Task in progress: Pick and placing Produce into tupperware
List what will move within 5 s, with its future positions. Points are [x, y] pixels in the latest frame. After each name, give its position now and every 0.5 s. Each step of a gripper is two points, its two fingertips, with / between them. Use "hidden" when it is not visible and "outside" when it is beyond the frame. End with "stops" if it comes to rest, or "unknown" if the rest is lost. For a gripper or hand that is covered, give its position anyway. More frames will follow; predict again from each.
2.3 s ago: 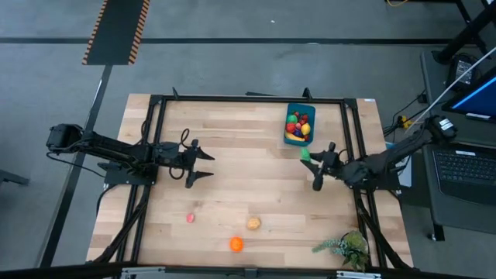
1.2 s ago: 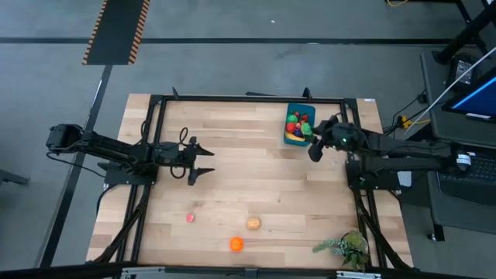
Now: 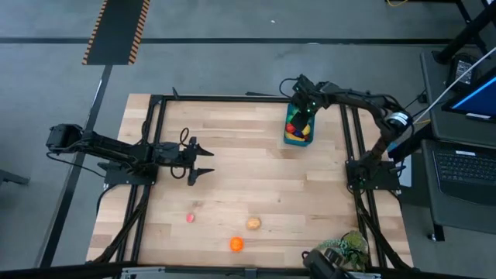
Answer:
robot's left gripper: [215, 156]/[215, 170] [215, 156]/[215, 170] [214, 152]/[215, 166] [209, 167]/[206, 181] [193, 188]/[190, 203] [184, 201]/[183, 215] [188, 211]/[186, 225] [189, 210]/[188, 224] [191, 208]/[191, 223] [192, 209]/[191, 219] [192, 212]/[192, 216]
robot's right gripper: [298, 120]/[301, 116] [297, 123]/[302, 115] [297, 117]/[304, 109] [283, 137]/[287, 127] [279, 165]/[282, 151] [266, 175]/[269, 161] stops

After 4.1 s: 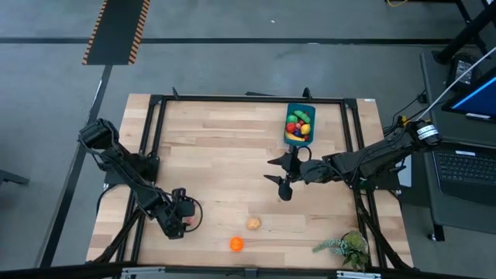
small pink toy fruit: [190, 218] hidden hidden hidden [236, 177] [248, 168] [261, 160] [263, 156] stops
robot's left gripper: [191, 208]/[191, 223] [192, 210]/[192, 218] [193, 212]/[193, 215] [212, 196]/[212, 198] [237, 181]/[237, 183] [250, 169]/[250, 171] [268, 166]/[267, 167] [268, 156]/[267, 157] stops
robot's right gripper: [264, 176]/[268, 163] [264, 176]/[268, 163] [265, 176]/[268, 163] [266, 177]/[269, 163] [271, 178]/[272, 164] [267, 172]/[268, 158] [266, 169]/[267, 155] [267, 165]/[267, 152] [265, 164]/[264, 151] [262, 161]/[261, 148] [263, 159]/[262, 147]

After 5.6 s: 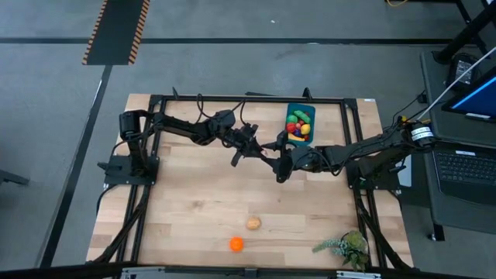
small pink toy fruit: [263, 153] [263, 152] [263, 150] [267, 147] [272, 144] [281, 142] [286, 138] [293, 135] [299, 131] [303, 121] [304, 121]
robot's left gripper: [267, 155]/[266, 157] [267, 155]/[266, 157] [267, 152]/[265, 156] [264, 147]/[263, 151] [260, 150]/[259, 152] [248, 151]/[248, 152] [232, 150]/[232, 150] [232, 150]/[232, 151] [233, 149]/[232, 152] [233, 146]/[232, 150] [234, 144]/[233, 149]
robot's right gripper: [262, 159]/[261, 146] [262, 155]/[262, 149] [262, 154]/[262, 150] [262, 154]/[262, 150] [267, 144]/[268, 141] [279, 143]/[280, 140] [282, 142]/[283, 139] [291, 141]/[292, 138] [297, 132]/[297, 130] [303, 122]/[305, 120] [304, 126]/[305, 124]

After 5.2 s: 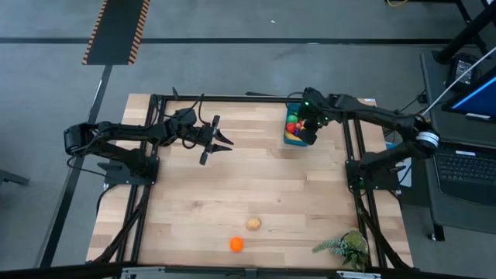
robot's left gripper: [234, 145]/[232, 149] [233, 146]/[233, 148] [233, 146]/[233, 148] [233, 147]/[233, 147] [233, 145]/[233, 146] [228, 154]/[228, 155] [219, 158]/[219, 158] stops
robot's right gripper: [305, 127]/[306, 125] [303, 127]/[304, 125] [301, 128]/[303, 125] [298, 126]/[301, 122] [299, 126]/[301, 122] [290, 139]/[292, 134] [283, 159]/[283, 154] [280, 159]/[280, 153] [274, 159]/[276, 150] [267, 180]/[267, 165] [263, 197]/[262, 182]

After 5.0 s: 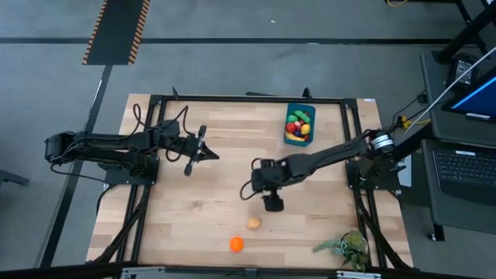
robot's right gripper: [263, 197]/[262, 182] [255, 215]/[255, 199] [256, 231]/[257, 215] [251, 233]/[252, 217] [250, 232]/[251, 216] [251, 232]/[252, 216] [253, 231]/[254, 216] [254, 228]/[255, 218] [257, 226]/[258, 216] [259, 212]/[260, 201] [261, 206]/[265, 195]

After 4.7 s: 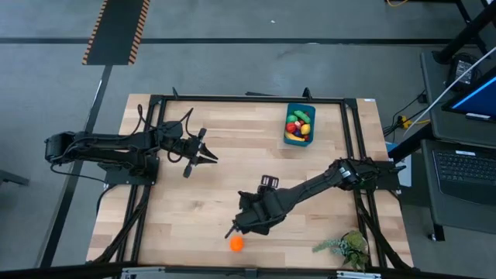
tan toy potato: hidden hidden hidden hidden hidden hidden hidden [254, 190] [278, 169] [301, 148] [306, 138]
robot's right gripper: [261, 206]/[263, 195] [258, 206]/[263, 196] [253, 212]/[258, 202] [244, 211]/[250, 202] [239, 206]/[244, 196] [235, 210]/[241, 200] [220, 214]/[226, 204] [246, 194]/[251, 184] [275, 172]/[281, 163] [296, 149]/[304, 143] [292, 134]/[301, 129]

